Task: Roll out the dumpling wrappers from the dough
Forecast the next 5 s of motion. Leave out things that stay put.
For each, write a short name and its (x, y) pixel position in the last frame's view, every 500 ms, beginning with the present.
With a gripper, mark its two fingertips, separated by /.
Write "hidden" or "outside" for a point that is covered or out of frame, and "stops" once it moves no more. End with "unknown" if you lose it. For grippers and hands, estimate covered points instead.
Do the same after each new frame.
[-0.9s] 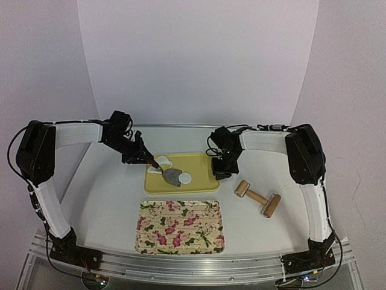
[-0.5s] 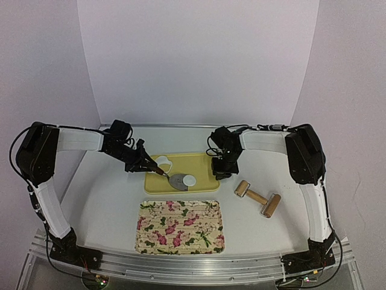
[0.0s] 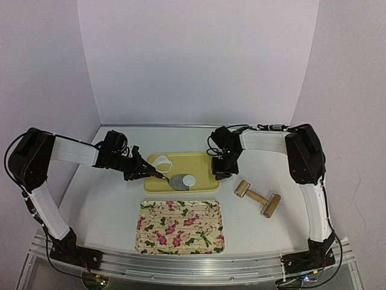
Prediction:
metal spatula with wooden handle: (168, 179) (171, 178) (175, 176) (180, 175) (179, 161) (168, 159) (151, 189) (152, 207) (136, 164) (117, 163) (116, 168)
round white dough wrapper: (189, 181) (190, 179) (192, 177) (197, 175) (197, 160) (188, 158) (182, 208) (198, 210) stops
left gripper: (152, 175)/(156, 170) (155, 174)/(158, 169) (159, 174)/(162, 169) (164, 174)/(166, 168) (161, 161)/(163, 155) (147, 159)/(149, 152) (133, 183)/(136, 177) (136, 198)/(140, 193) (120, 160)/(124, 154) (104, 165)/(107, 159) (102, 174)/(106, 167)
right gripper: (214, 175)/(218, 179) (213, 174)/(216, 179) (212, 173)/(215, 179) (210, 173)/(214, 179) (210, 173)/(214, 179) (209, 170)/(211, 178) (209, 172)/(221, 173) (209, 170)/(221, 170) (229, 139)/(246, 144) (259, 142)/(276, 150) (264, 144)/(282, 153)

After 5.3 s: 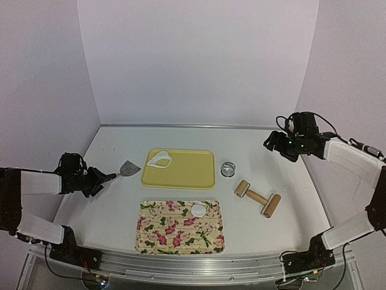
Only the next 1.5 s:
left gripper: (103, 183)/(106, 176) (93, 184)/(107, 168) (89, 165)/(96, 152) (88, 155)/(91, 144)
right gripper: (264, 145)/(281, 154) (262, 146)/(282, 156) (283, 142)/(291, 153) (294, 140)/(296, 152)

